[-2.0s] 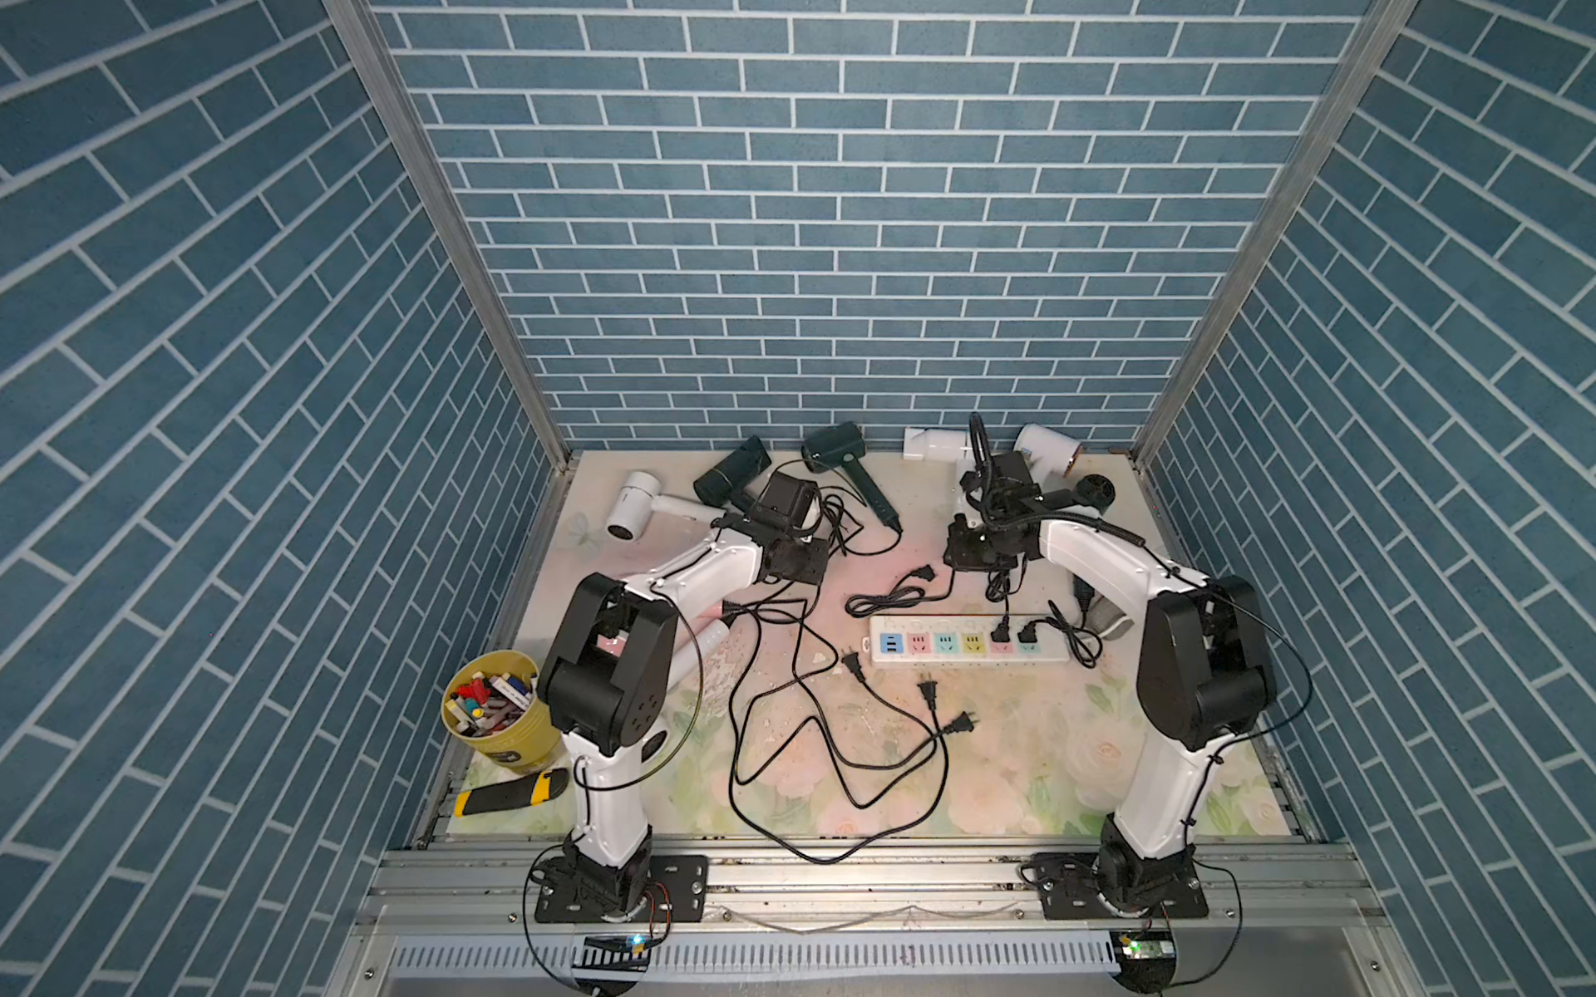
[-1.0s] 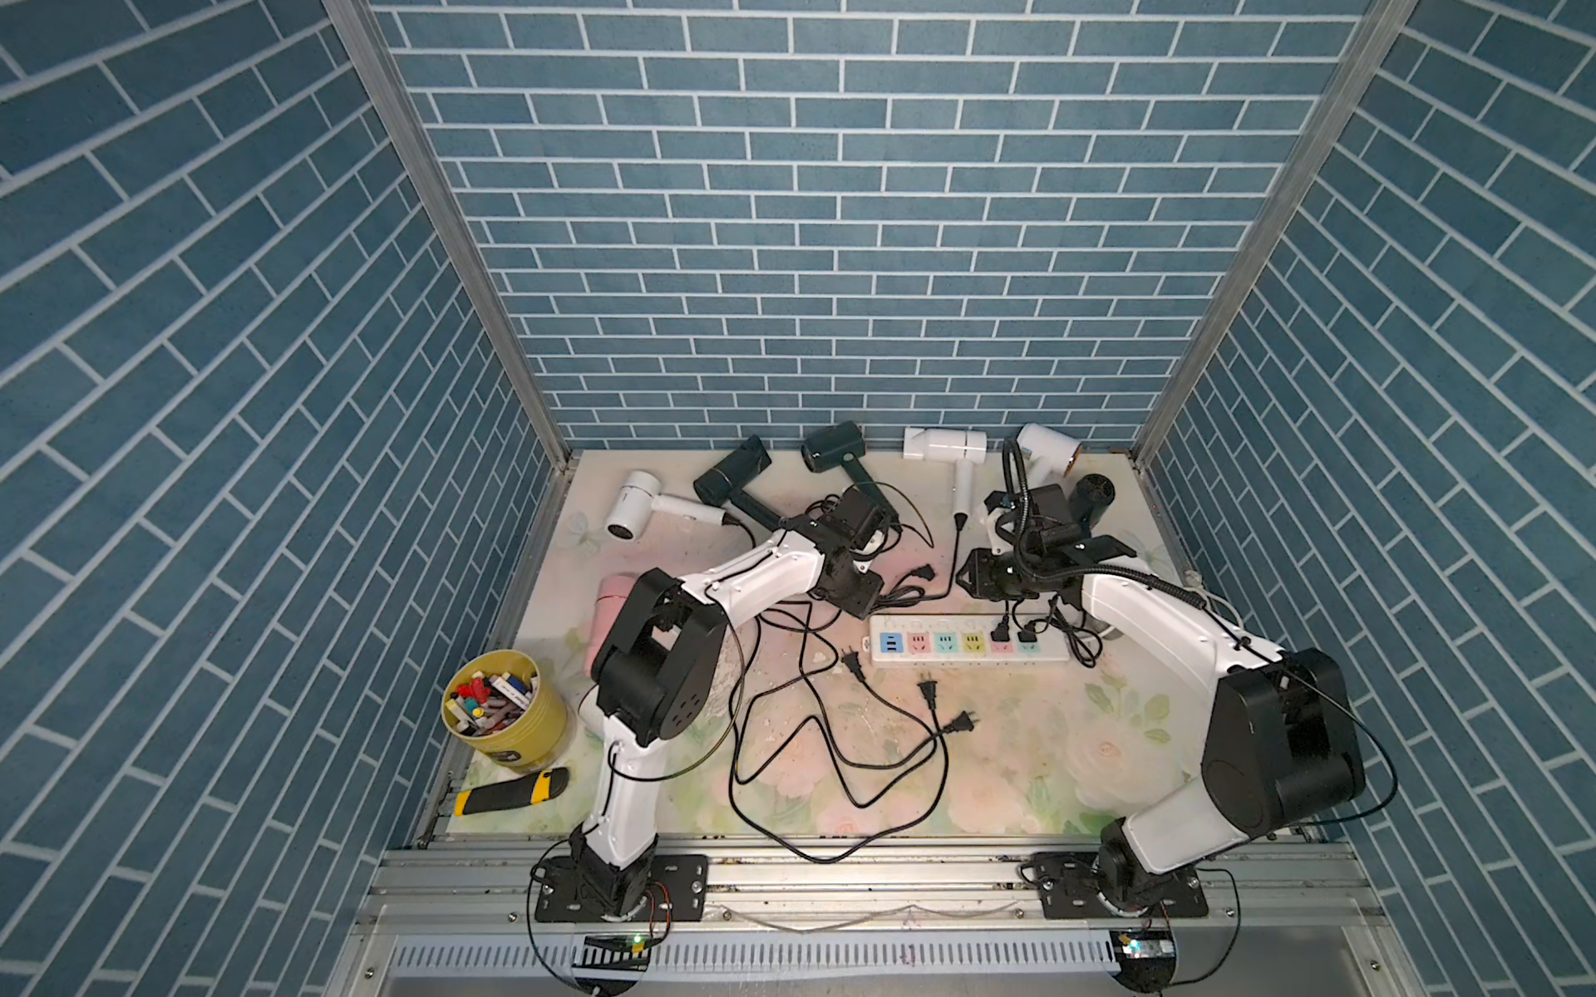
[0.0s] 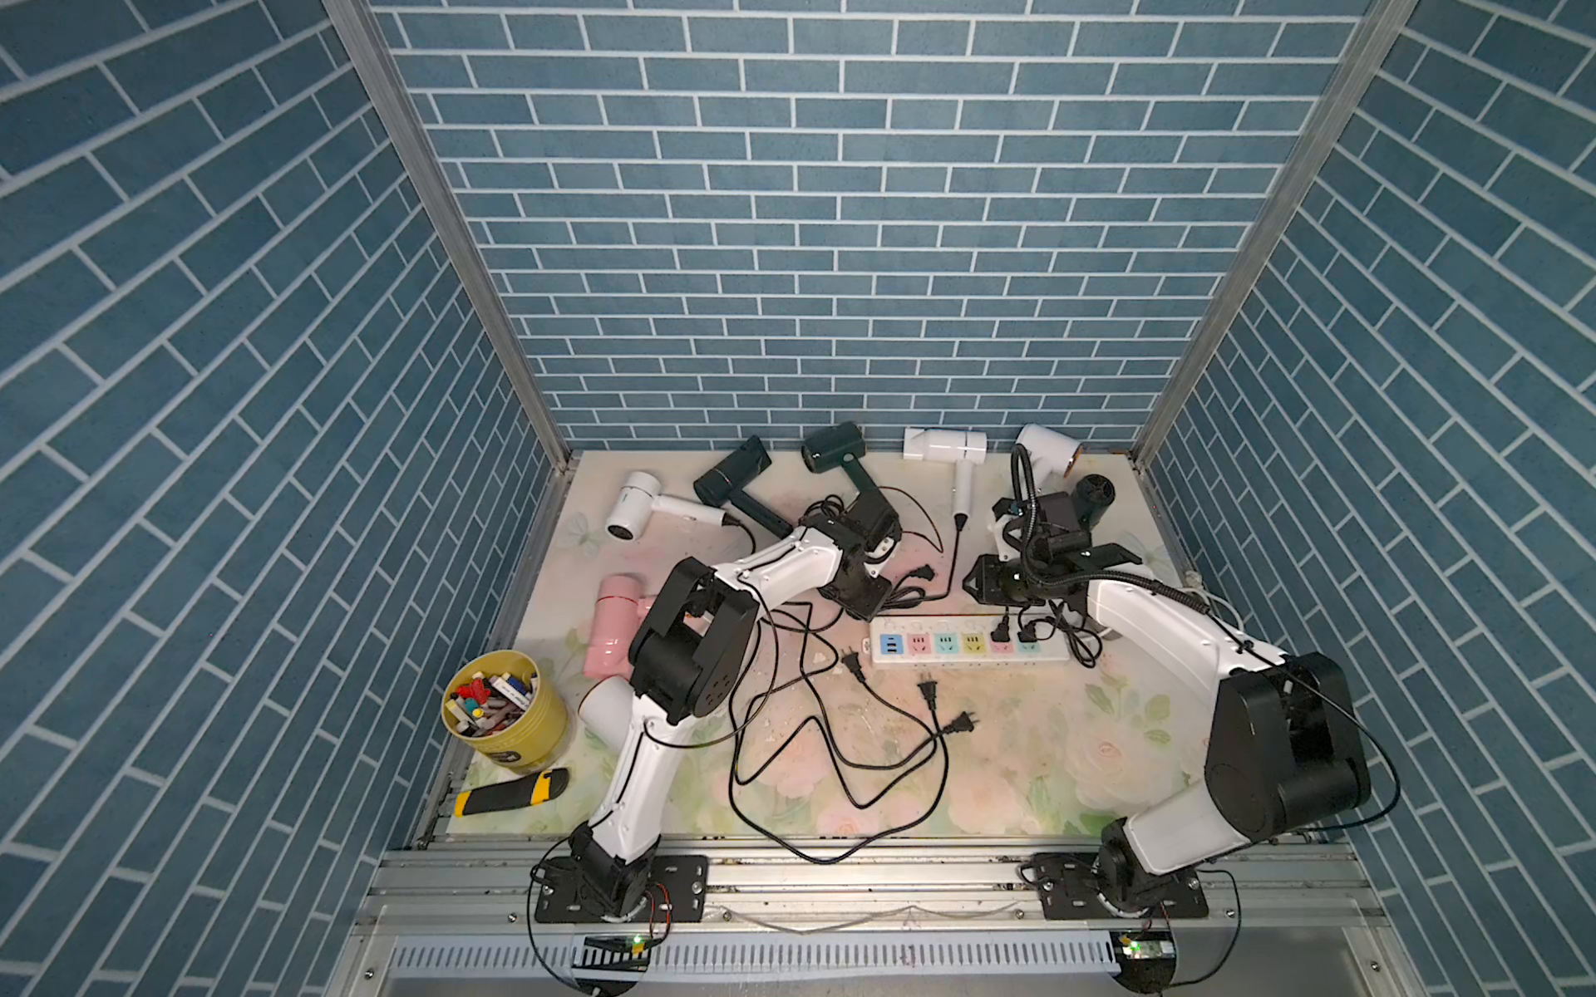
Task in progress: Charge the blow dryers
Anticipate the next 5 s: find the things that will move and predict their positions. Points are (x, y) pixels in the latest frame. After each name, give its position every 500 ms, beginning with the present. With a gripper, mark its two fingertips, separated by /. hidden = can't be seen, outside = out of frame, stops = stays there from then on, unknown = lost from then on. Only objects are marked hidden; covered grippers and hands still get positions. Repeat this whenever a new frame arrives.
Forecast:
black plug of white dryer: (923, 573) (923, 568) (920, 536) (914, 538) (909, 576) (922, 588) stops
robot's left gripper: (854, 597)/(878, 612) (860, 610)/(868, 615) (882, 570)/(888, 571) (896, 557)/(902, 553) (916, 595)/(920, 589) (928, 583)/(931, 576) (931, 577)/(934, 570) stops
robot's right gripper: (964, 584)/(981, 586) (966, 585)/(983, 586) (975, 590)/(990, 591) (971, 605)/(986, 605) (942, 597)/(959, 594) (919, 591)/(942, 582) (920, 598)/(939, 587) (908, 591)/(923, 582) (901, 585)/(916, 576) stops

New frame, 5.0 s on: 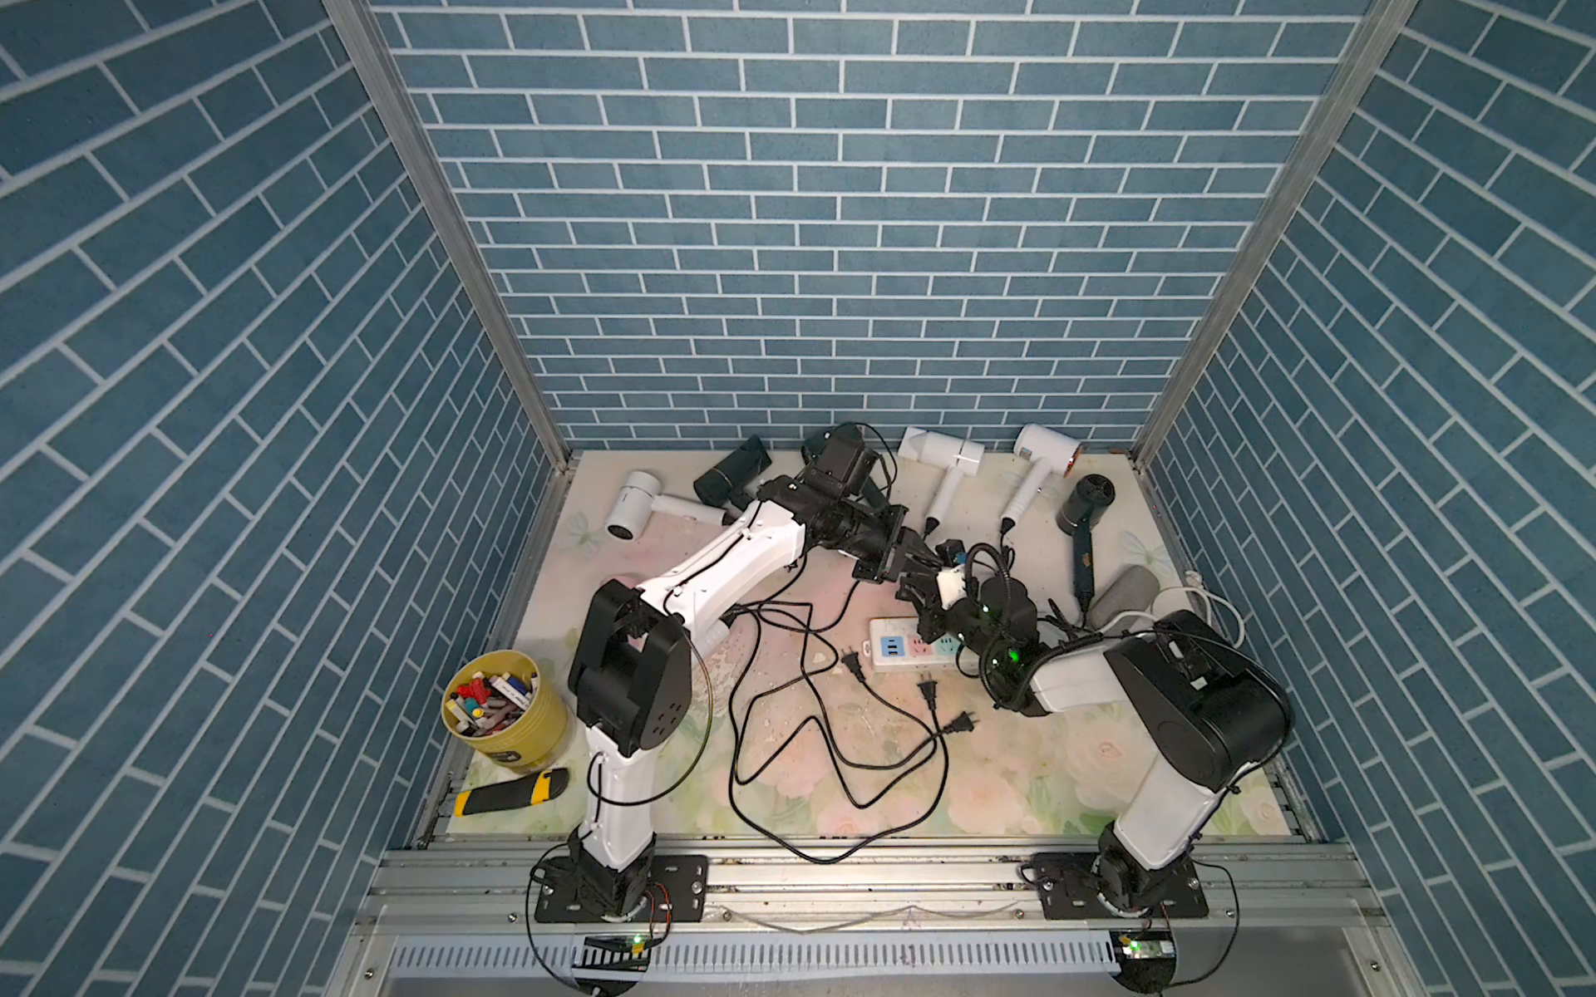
black plug of white dryer: (925, 588) (945, 603) (947, 585) (956, 570) (965, 558) (965, 556) (965, 556) (963, 560) stops
robot's left gripper: (936, 573)/(939, 565) (959, 573)/(962, 566) (945, 507)/(958, 472) (893, 493)/(923, 456) (914, 551)/(947, 552) (941, 578)/(960, 584) (954, 576)/(960, 577) (955, 578)/(957, 579) stops
robot's right gripper: (901, 581)/(905, 579) (931, 597)/(936, 595) (934, 579)/(938, 577) (961, 548)/(964, 548) (967, 541)/(969, 542) (962, 543)/(965, 544) (960, 542)/(962, 543) (961, 547)/(965, 549) (971, 549)/(978, 558) (966, 562)/(975, 574) (963, 570)/(964, 571)

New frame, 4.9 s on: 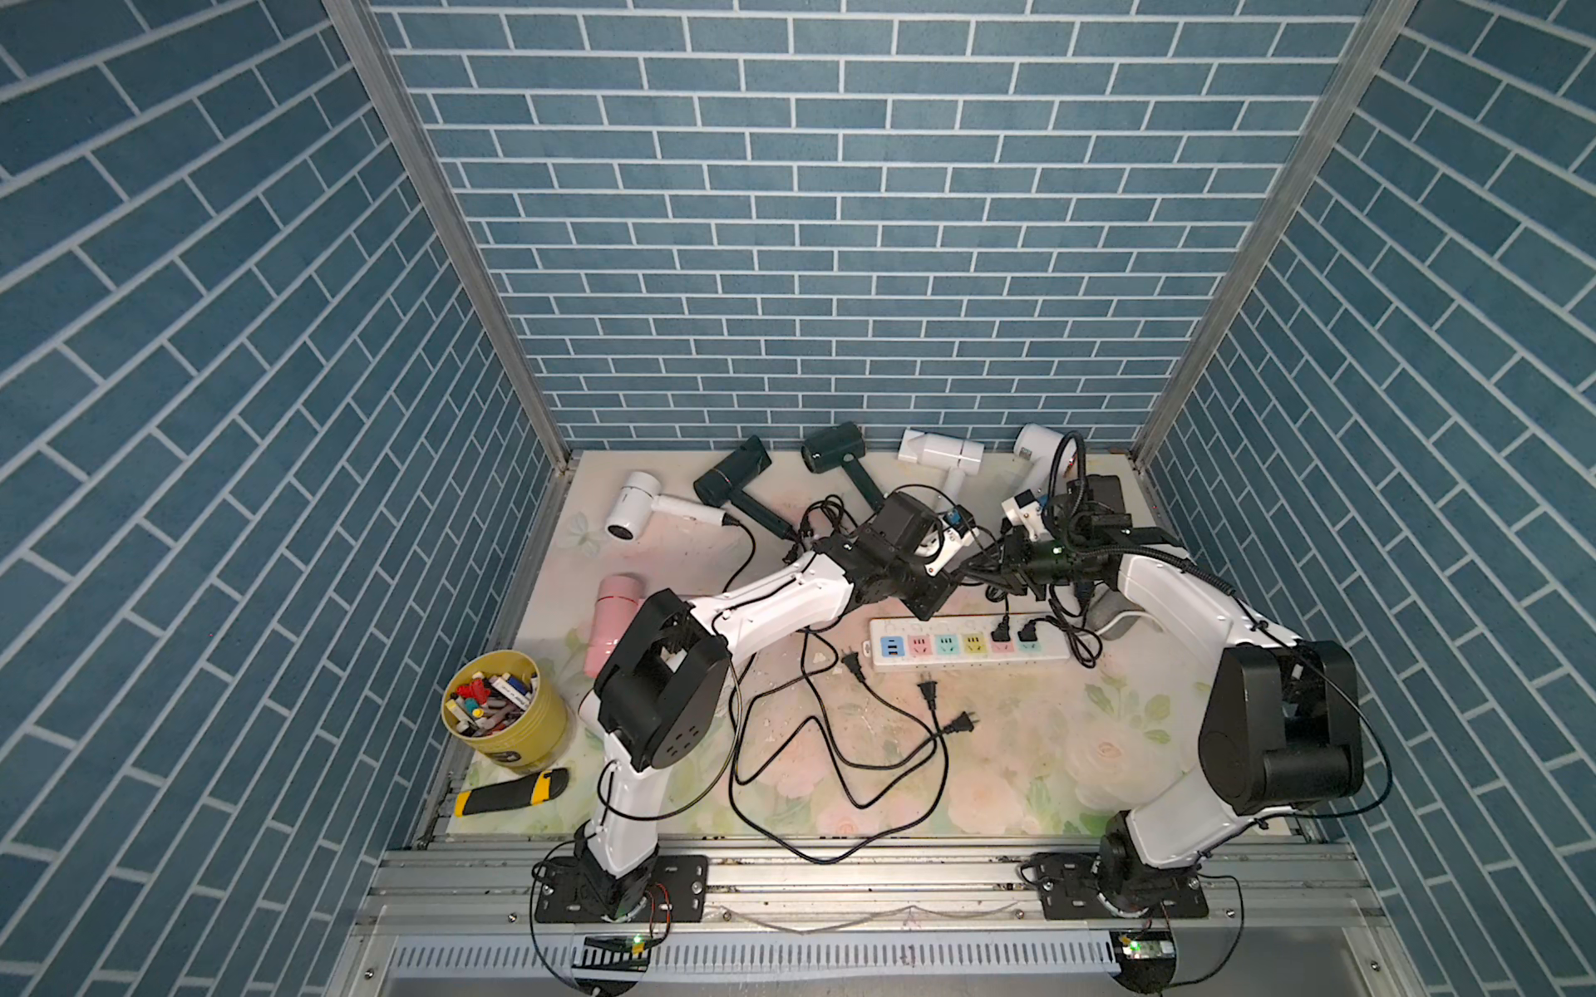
black plug of white dryer: (967, 571) (967, 571) (965, 588) (971, 609) (973, 623) hidden hidden hidden hidden hidden hidden
robot's left gripper: (950, 586)/(952, 588) (949, 580)/(957, 588) (880, 532)/(933, 559) (766, 583)/(828, 595) (744, 575)/(807, 581) stops
robot's right gripper: (961, 568)/(965, 572) (969, 569)/(972, 571) (973, 582)/(977, 583) (981, 622)/(986, 622) stops

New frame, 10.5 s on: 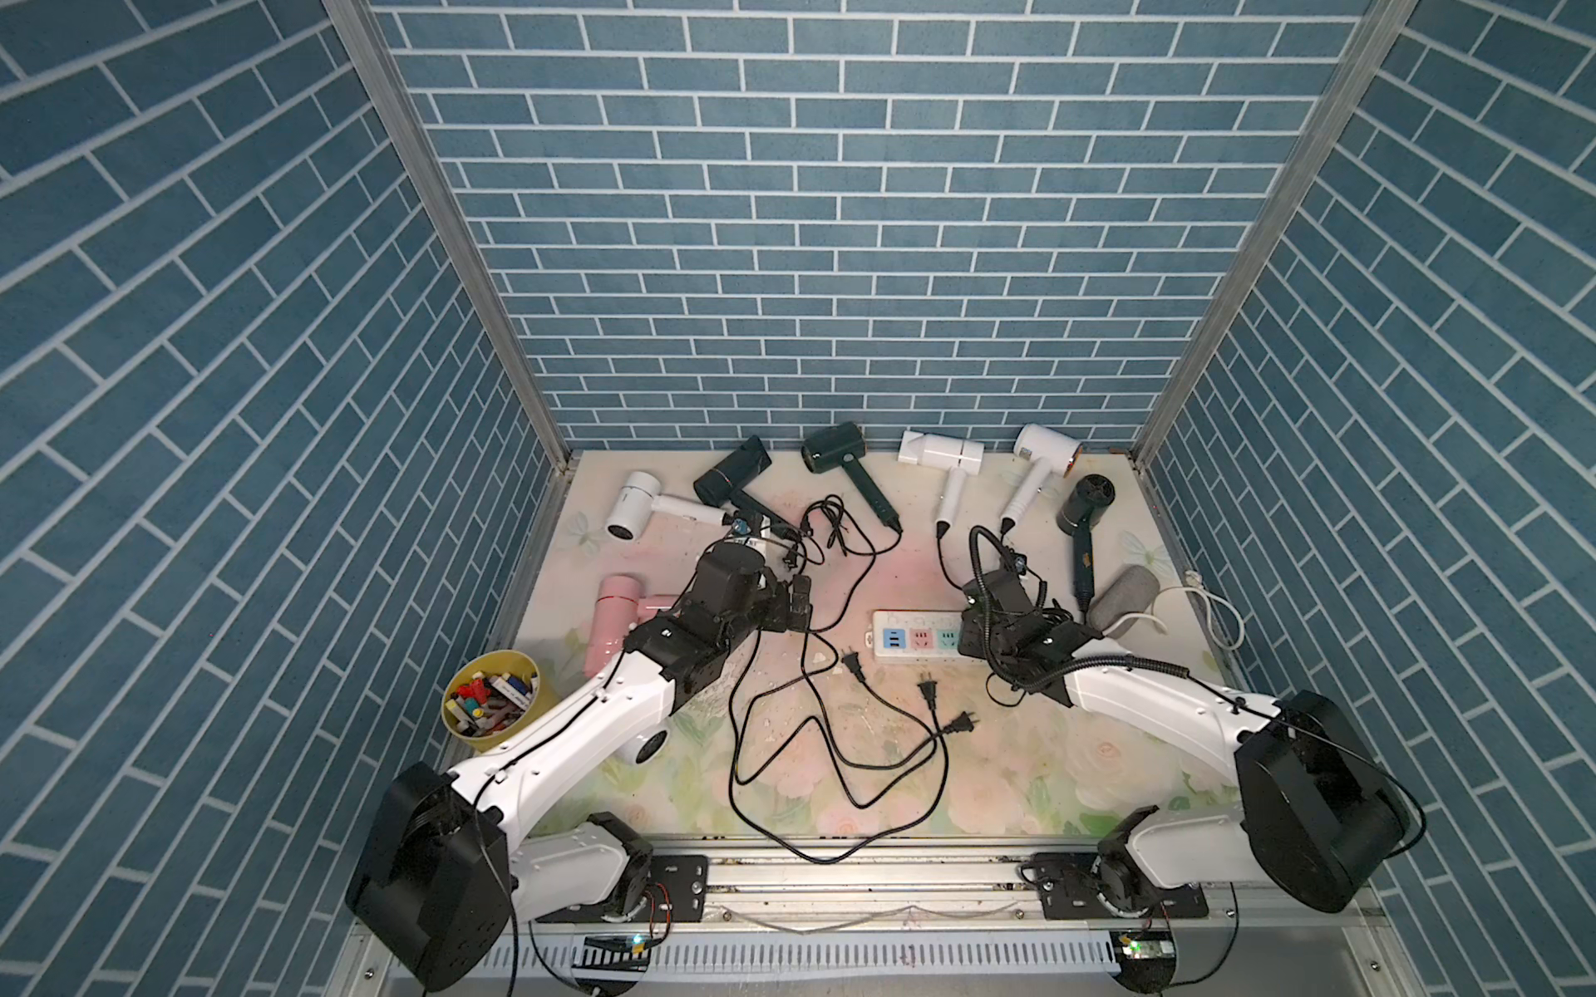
robot's left gripper: (746, 574)/(808, 581) (746, 574)/(808, 580) (746, 574)/(808, 580) (746, 573)/(809, 580) (746, 574)/(809, 581) (746, 574)/(809, 581) (745, 576)/(808, 582) (737, 574)/(800, 576) (712, 602)/(773, 600) (728, 607)/(791, 605) (713, 597)/(776, 596)
robot's right gripper: (978, 626)/(984, 627) (978, 628)/(983, 629) (977, 629)/(982, 630) (976, 625)/(981, 626) (973, 631)/(978, 632) (973, 633)/(978, 634) (961, 646)/(986, 648) (948, 625)/(1010, 631) (983, 650)/(1045, 658) (924, 621)/(977, 619) (863, 576)/(904, 571)

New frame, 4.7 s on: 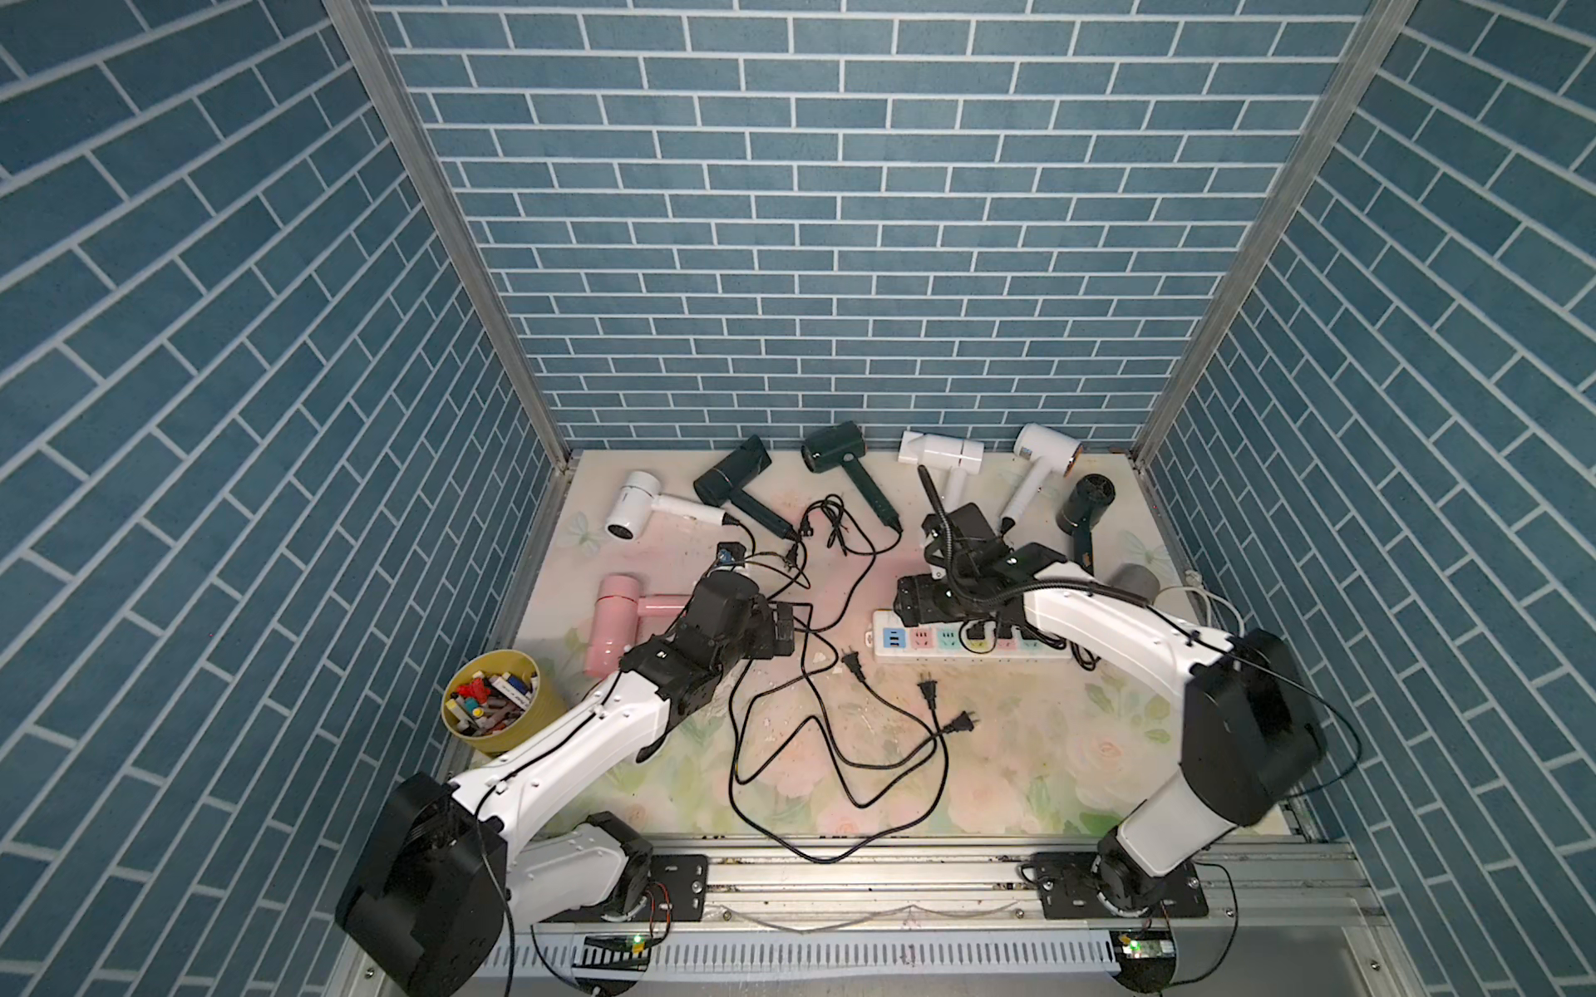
green hair dryer: (848, 464) (848, 464) (848, 464) (848, 464) (844, 469) (843, 480) (843, 484) (856, 480) (879, 473) stops
bundled black cord of teal dryer: (823, 526) (823, 526) (823, 527) (821, 530) (815, 552) (813, 570) (813, 571) (818, 568) stops
robot's left gripper: (728, 610)/(790, 611) (710, 597)/(772, 595) (707, 595)/(770, 592) (707, 595)/(770, 592) (707, 593)/(770, 590) (706, 596)/(769, 594) (702, 600)/(765, 597) (701, 603)/(764, 600) (701, 604)/(764, 600) (711, 582)/(769, 580) (753, 567)/(797, 569)
robot's right gripper: (896, 607)/(943, 602) (851, 550)/(882, 544) (836, 529)/(855, 527) (831, 547)/(833, 546) (826, 584)/(827, 583) (819, 608)/(840, 605) (857, 530)/(887, 528) (859, 546)/(877, 544) (887, 528)/(904, 528) (872, 517)/(916, 518) (888, 562)/(939, 562)

